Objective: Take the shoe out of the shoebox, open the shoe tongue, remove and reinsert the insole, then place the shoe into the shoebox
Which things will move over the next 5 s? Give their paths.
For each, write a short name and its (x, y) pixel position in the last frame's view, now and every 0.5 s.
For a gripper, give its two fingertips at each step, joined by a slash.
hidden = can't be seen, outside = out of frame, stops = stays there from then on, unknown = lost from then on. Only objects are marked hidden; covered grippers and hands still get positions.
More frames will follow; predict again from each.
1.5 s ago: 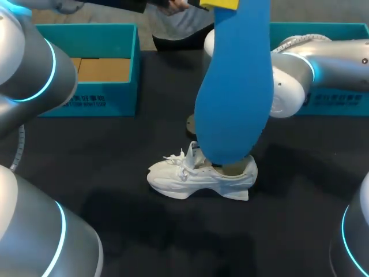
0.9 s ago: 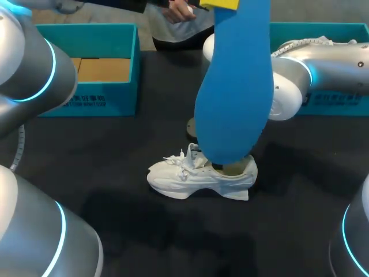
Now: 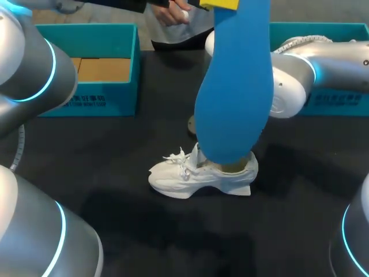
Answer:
white sneaker: (204, 173) (206, 168) (209, 163) (205, 163) (206, 164) (208, 169) stops
robot's right gripper: (219, 161)/(219, 160) (224, 155)/(224, 154) (226, 163)/(227, 162) (219, 168)/(220, 168) (217, 171)/(218, 170) (221, 177)/(222, 177) (213, 177)/(227, 175) (209, 173)/(240, 167) (221, 167)/(250, 158) (229, 168)/(257, 160) (235, 140)/(262, 142)

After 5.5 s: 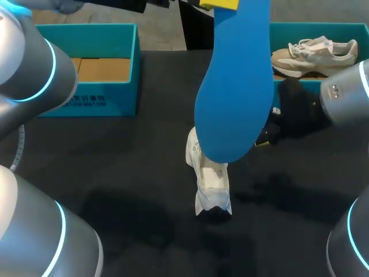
black and blue insole: (236, 80) (236, 80) (236, 80) (236, 80) (228, 68) (211, 50) (197, 32) (191, 23) (193, 20) (185, 39) (185, 45)
robot's left gripper: outside outside outside outside (237, 1)/(236, 1) outside outside outside/(200, 0) (195, 10)/(195, 13) (182, 36)/(182, 39) (181, 42)/(181, 44)
robot's right gripper: (232, 133)/(254, 141) (236, 116)/(252, 129) (238, 108)/(250, 124) (243, 102)/(249, 120) stops

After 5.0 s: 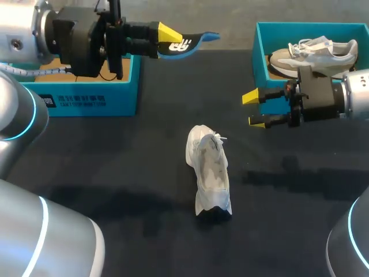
black and blue insole: (185, 45) (175, 65) (169, 95) (168, 101) (166, 98) (170, 93) (171, 95) stops
robot's left gripper: (181, 42)/(181, 44) (169, 71)/(169, 72) (165, 99)/(165, 100) (164, 104)/(163, 105) (161, 106)/(161, 107) (165, 108)/(165, 108) (167, 111)/(167, 111) stops
robot's right gripper: (243, 102)/(249, 120) (243, 102)/(249, 120) (243, 102)/(249, 120) (243, 102)/(249, 120) (243, 102)/(249, 120) (243, 102)/(249, 120) (243, 102)/(249, 120) (241, 92)/(245, 115) (220, 80)/(222, 105) (202, 68)/(205, 96) (197, 65)/(201, 93)

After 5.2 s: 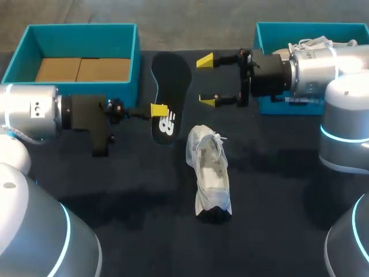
black and blue insole: (171, 97) (171, 97) (171, 98) (171, 91) (171, 92) (172, 96) (174, 100) (175, 104) (176, 113) (178, 122) (177, 126)
robot's left gripper: (167, 111)/(166, 111) (167, 111)/(166, 111) (167, 111)/(166, 111) (167, 111)/(166, 111) (167, 111)/(166, 111) (167, 111)/(166, 111) (163, 107)/(157, 111) (146, 101)/(133, 111) (144, 91)/(124, 101) (152, 75)/(124, 85) (161, 66)/(131, 74)
robot's right gripper: (196, 66)/(199, 96) (184, 60)/(188, 92) (180, 61)/(183, 80) (181, 63)/(182, 71) (181, 66)/(182, 71) (181, 67)/(181, 68) (181, 71)/(181, 72) (186, 84)/(186, 85) (187, 95)/(187, 96) (188, 102)/(188, 103) (188, 104)/(188, 105)

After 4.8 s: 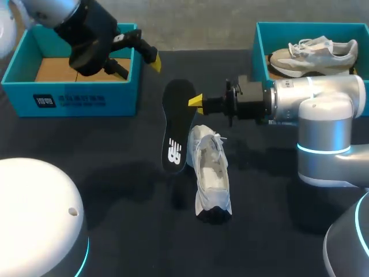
robot's left gripper: (158, 67)/(129, 76) (162, 68)/(131, 75) (174, 68)/(140, 71) (187, 62)/(151, 63) (187, 53)/(153, 61) (163, 56)/(136, 72) (151, 57)/(138, 76) (139, 55)/(142, 79) (132, 59)/(135, 83) (137, 76)/(141, 98) (155, 86)/(159, 107)
robot's right gripper: (188, 104)/(189, 105) (188, 107)/(188, 108) (187, 105)/(187, 106) (187, 105)/(187, 106) (187, 105)/(187, 106) (187, 105)/(187, 106) (187, 105)/(187, 106) (187, 105)/(187, 106) (189, 102)/(189, 103) (192, 98)/(192, 98) (192, 97)/(192, 98)

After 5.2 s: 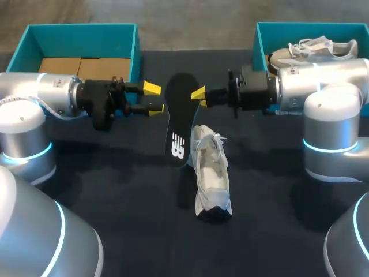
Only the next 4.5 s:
black and blue insole: (181, 119) (181, 119) (181, 119) (182, 119) (182, 119) (182, 120) (178, 125) (174, 140) (173, 158) (172, 177)
robot's left gripper: (161, 92)/(163, 107) (170, 93)/(171, 103) (178, 90)/(179, 98) (182, 93)/(182, 98) (184, 96)/(184, 97) (185, 95)/(185, 97) (181, 100)/(181, 102) (172, 122)/(172, 124) (176, 148)/(175, 150) (179, 154)/(178, 156)
robot's right gripper: (192, 97)/(192, 98) (192, 97)/(192, 98) (192, 97)/(192, 98) (192, 97)/(192, 98) (192, 97)/(192, 98) (194, 92)/(197, 106) (213, 96)/(220, 123) (230, 112)/(239, 139) (241, 139)/(252, 166) (244, 152)/(255, 179)

